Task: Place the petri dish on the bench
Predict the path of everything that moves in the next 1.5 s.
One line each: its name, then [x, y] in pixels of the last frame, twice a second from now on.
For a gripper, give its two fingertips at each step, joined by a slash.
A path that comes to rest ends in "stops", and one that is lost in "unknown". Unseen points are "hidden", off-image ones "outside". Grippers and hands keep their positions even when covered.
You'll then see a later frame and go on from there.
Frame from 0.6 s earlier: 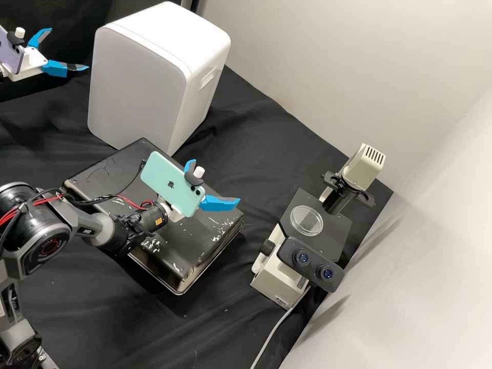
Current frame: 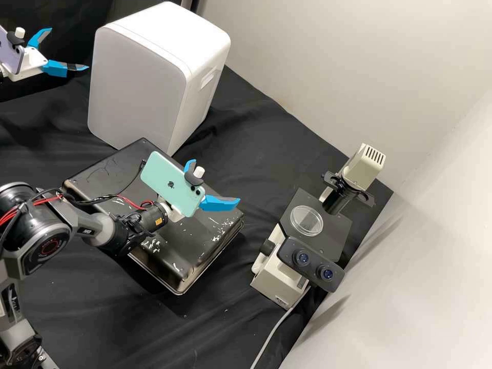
left gripper: [52, 28]/[89, 67] [62, 37]/[93, 81] [67, 58]/[87, 107] [72, 80]/[82, 133]

